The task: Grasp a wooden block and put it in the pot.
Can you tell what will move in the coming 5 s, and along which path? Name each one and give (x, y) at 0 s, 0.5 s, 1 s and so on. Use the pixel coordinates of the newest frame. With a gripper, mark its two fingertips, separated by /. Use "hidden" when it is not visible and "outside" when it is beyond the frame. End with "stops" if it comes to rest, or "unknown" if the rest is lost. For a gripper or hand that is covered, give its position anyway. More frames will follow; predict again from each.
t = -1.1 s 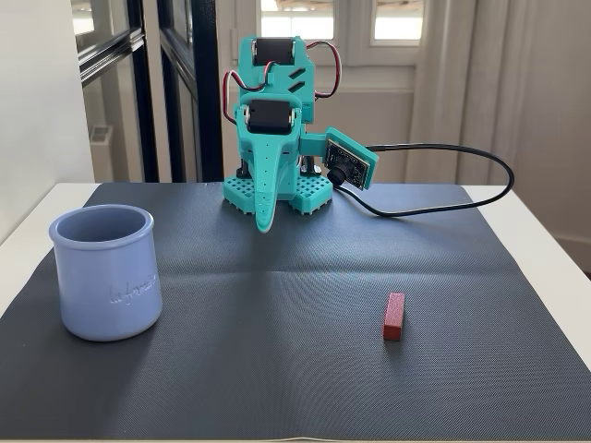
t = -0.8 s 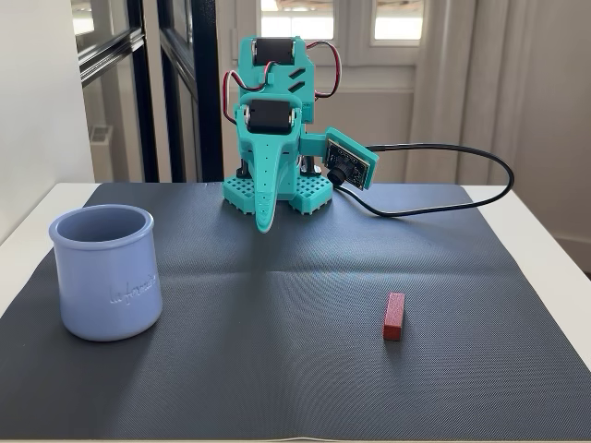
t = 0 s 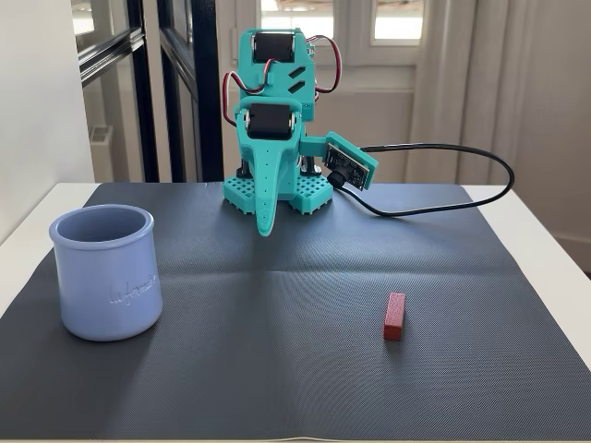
red wooden block: (394, 317) (394, 317) (394, 317) (394, 317) (395, 317) (397, 317) (397, 317) (366, 280) (333, 241) (198, 193) (120, 180)
gripper: (266, 231)/(265, 230) (312, 178)/(312, 178) (357, 205)/(347, 205) (391, 266)/(367, 267) (411, 307)/(382, 306) (430, 312)/(401, 312) (422, 314)/(395, 313) (413, 314)/(402, 314) (342, 241)/(329, 242) (183, 178)/(171, 177) (130, 190)/(118, 187)

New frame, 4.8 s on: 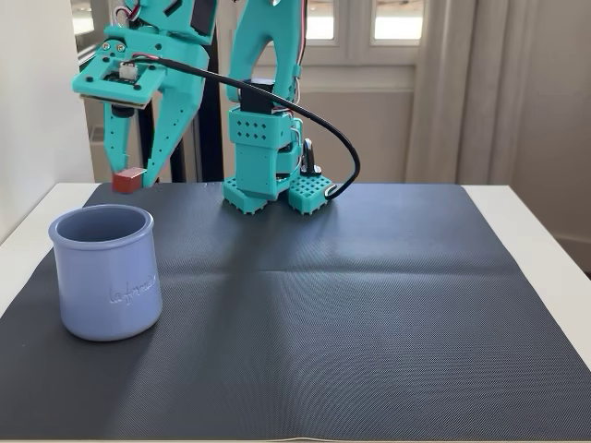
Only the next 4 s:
red wooden block: (129, 180) (102, 180) hidden hidden hidden hidden hidden hidden hidden
gripper: (141, 184)/(129, 182) (117, 187)/(105, 185) (115, 188)/(94, 183) (120, 155)/(119, 155) (217, 131)/(217, 130) (274, 190)/(274, 190) (274, 230)/(274, 230) stops

